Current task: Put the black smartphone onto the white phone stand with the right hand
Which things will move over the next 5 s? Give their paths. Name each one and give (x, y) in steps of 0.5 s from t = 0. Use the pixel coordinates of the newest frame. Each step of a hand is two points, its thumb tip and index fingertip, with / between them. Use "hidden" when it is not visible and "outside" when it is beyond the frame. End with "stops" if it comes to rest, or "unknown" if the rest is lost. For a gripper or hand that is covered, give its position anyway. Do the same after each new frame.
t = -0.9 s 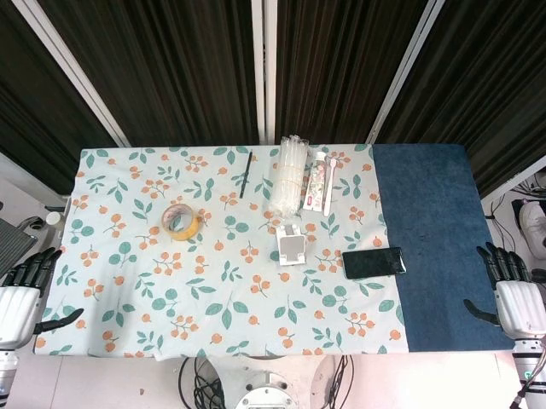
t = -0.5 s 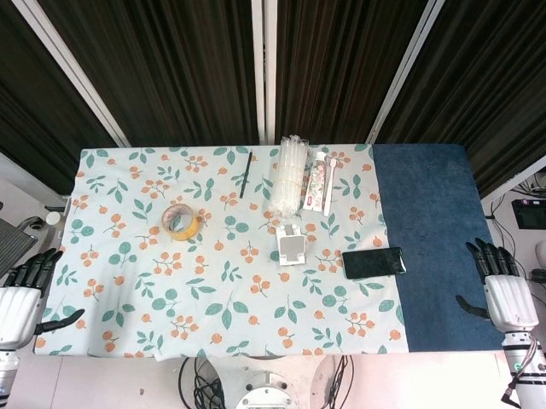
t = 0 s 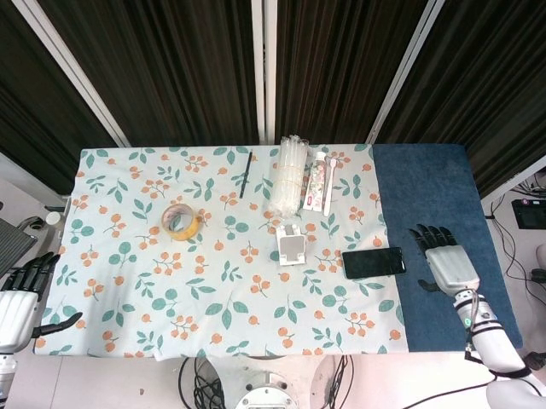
black smartphone: (374, 262) (374, 262) (374, 262) (374, 262) (372, 262) (374, 260) (375, 257) (369, 249) (348, 223) (320, 228) (307, 233)
right robot hand: (419, 280)/(409, 229) (389, 280)/(375, 238) (383, 281)/(370, 243) (381, 278)/(369, 244) (381, 276)/(369, 244) (381, 275)/(371, 243) (381, 273)/(372, 241) (377, 259)/(365, 233) (362, 213)/(338, 209) (338, 219)/(304, 216) (326, 228)/(290, 222)

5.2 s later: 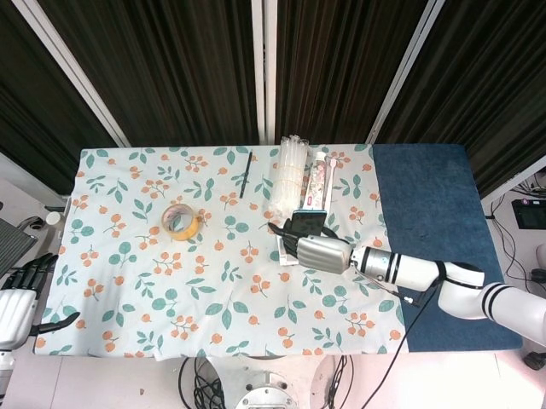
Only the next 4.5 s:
black smartphone: (305, 233) (297, 239) (293, 242) (293, 244) (296, 242) stops
right robot hand: (323, 228)/(288, 222) (314, 233)/(279, 228) (310, 236)/(276, 232) (309, 238)/(276, 233) (313, 235)/(280, 230) (310, 235)/(272, 231) (314, 233)/(267, 228) (333, 223)/(293, 211) (392, 238)/(383, 203) (452, 277)/(459, 222)

